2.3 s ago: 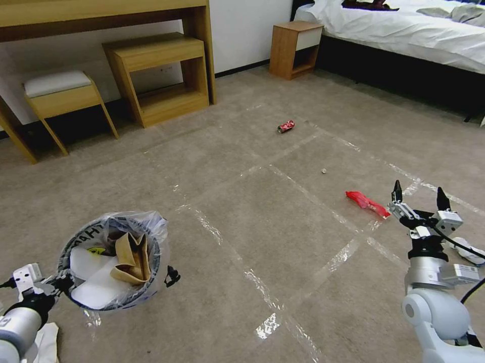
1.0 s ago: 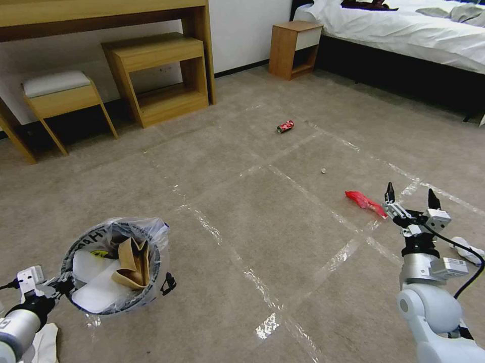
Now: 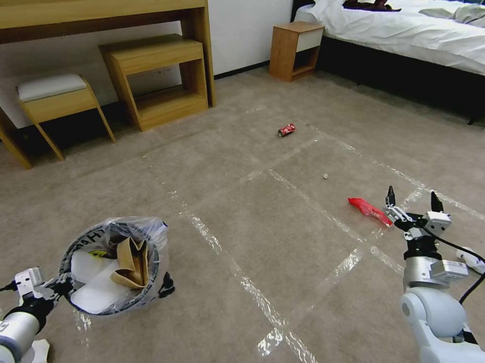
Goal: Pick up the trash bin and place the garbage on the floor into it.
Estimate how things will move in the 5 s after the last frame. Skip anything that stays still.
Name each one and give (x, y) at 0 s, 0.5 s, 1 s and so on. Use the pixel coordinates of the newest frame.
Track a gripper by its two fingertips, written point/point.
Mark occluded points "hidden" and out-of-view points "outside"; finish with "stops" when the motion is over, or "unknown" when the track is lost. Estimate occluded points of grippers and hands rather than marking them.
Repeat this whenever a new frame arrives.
red plastic wrapper: (371, 211) (375, 219) (380, 231) (386, 244) (393, 260) (403, 280) (414, 299) (416, 304) stops

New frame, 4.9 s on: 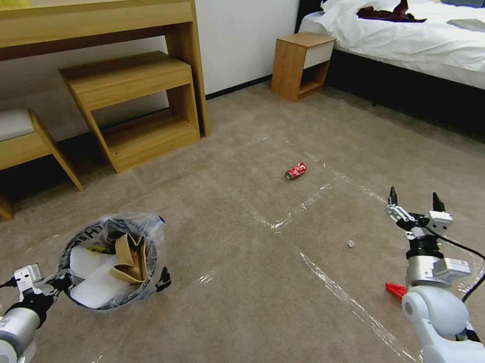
red plastic wrapper: (416, 304) (416, 304) (416, 304) (416, 304) (416, 304) (416, 304) (416, 304) (418, 301) (424, 292) (423, 247) (417, 178)
robot's left gripper: (77, 262)/(77, 261) (76, 260)/(76, 260) (78, 262)/(79, 262) (78, 265)/(79, 265) (81, 267)/(81, 267) (81, 271)/(82, 271) (79, 273)/(80, 272) (78, 272)/(79, 272) (77, 272)/(77, 271) (78, 269)/(78, 269) (84, 269)/(85, 269)
robot's right gripper: (437, 194)/(394, 188) (463, 189)/(416, 182) (463, 207)/(423, 193) (452, 267)/(426, 239) (439, 309)/(425, 277) (414, 309)/(403, 279) (409, 302)/(400, 277) (406, 299)/(401, 286) (403, 291)/(403, 291) (412, 265)/(412, 265) (385, 185)/(385, 185)

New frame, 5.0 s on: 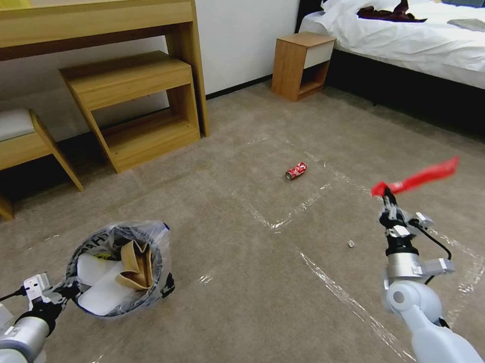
trash bin with plastic liner: (119, 270) (117, 265) (122, 259) (127, 260) (135, 262) (135, 260) (136, 258) (137, 257) (139, 256) (142, 256) (144, 259)
red plastic wrapper: (417, 178) (372, 140) (347, 138) (327, 131) (249, 145) (206, 174) (164, 202) (128, 227) (119, 234) (120, 237) (123, 235)
robot's left gripper: (84, 269)/(85, 269) (82, 264)/(82, 263) (87, 260)/(88, 260) (95, 258)/(95, 258) (102, 258)/(103, 258) (105, 257)/(106, 257) (104, 256)/(104, 256) (105, 254)/(106, 254) (108, 253)/(108, 253) stops
robot's right gripper: (385, 185)/(385, 185) (341, 167)/(341, 167) (319, 168)/(319, 168) (297, 165)/(297, 165) (233, 190)/(232, 191) (171, 232)/(171, 233) (140, 258)/(140, 259) (140, 262)/(140, 262) (131, 268)/(131, 268) (135, 268)/(135, 268) (138, 265)/(138, 265)

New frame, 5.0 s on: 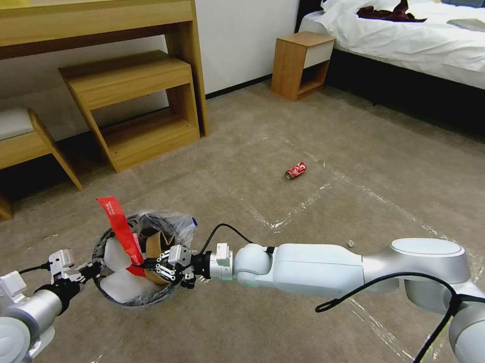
trash bin with plastic liner: (144, 259) (149, 260) (154, 261) (155, 262) (147, 260) (125, 251) (133, 254) (134, 256) (133, 256) (128, 253) (126, 251)
red plastic wrapper: (123, 235) (132, 236) (141, 237) (146, 239) (137, 239) (102, 237) (117, 261) (117, 262) (116, 262) (112, 259) (110, 257)
robot's left gripper: (112, 253)/(112, 253) (112, 252)/(113, 251) (113, 251)/(114, 251) (113, 251)/(114, 251) (113, 250)/(114, 250) (99, 257)/(99, 257) (103, 257)/(103, 257) (103, 259)/(103, 259) (101, 259)/(102, 259) (96, 255)/(96, 255) (94, 254)/(94, 254)
robot's right gripper: (138, 265)/(138, 265) (141, 265)/(141, 265) (150, 259)/(147, 272) (155, 250)/(147, 284) (155, 247)/(146, 287) (161, 235)/(150, 274) (158, 237)/(147, 276) (155, 227)/(141, 266) (182, 141)/(158, 172) (272, 83)/(244, 95) (385, 65)/(352, 63)

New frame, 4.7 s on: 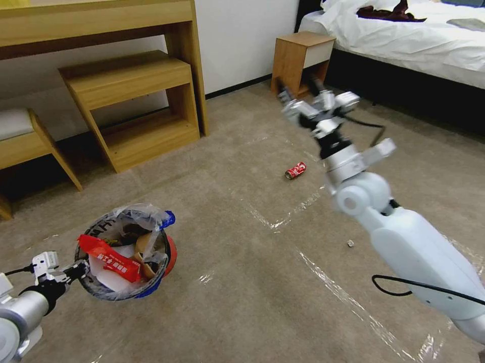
robot's right gripper: (319, 69)/(290, 73) (412, 87)/(376, 83) (453, 129)/(409, 123) (444, 172)/(401, 165) (430, 205)/(389, 197) (414, 216)/(374, 210) (436, 212)/(394, 204) (430, 215)/(388, 207) (429, 214)/(388, 207) (416, 209)/(376, 207) (422, 206)/(381, 204)

